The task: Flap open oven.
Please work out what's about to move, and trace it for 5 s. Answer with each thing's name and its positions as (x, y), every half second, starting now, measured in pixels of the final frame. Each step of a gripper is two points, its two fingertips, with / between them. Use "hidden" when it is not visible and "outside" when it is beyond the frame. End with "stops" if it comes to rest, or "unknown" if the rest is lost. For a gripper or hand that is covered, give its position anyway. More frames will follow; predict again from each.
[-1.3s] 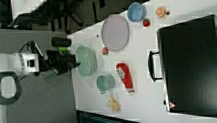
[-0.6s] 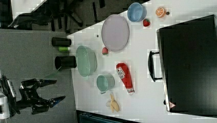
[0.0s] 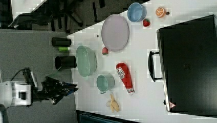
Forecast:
oven door with black handle: (160, 66) (160, 66) (160, 66) (160, 66) (160, 66) (159, 66) (158, 66) (157, 66) (154, 66) stops
black robot gripper: (77, 85)/(78, 89) (99, 80)/(100, 83) (120, 74)/(121, 76) (142, 69)/(143, 70) (155, 69)/(155, 70) (158, 68)/(158, 70) (157, 68)/(157, 69) (156, 67)/(156, 69) (149, 66)/(149, 68) (148, 68)/(148, 70) (143, 69)/(143, 70)

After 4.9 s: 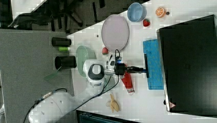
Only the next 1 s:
black robot gripper: (147, 70)/(147, 72) (130, 63)/(131, 65) (112, 56)/(114, 58)

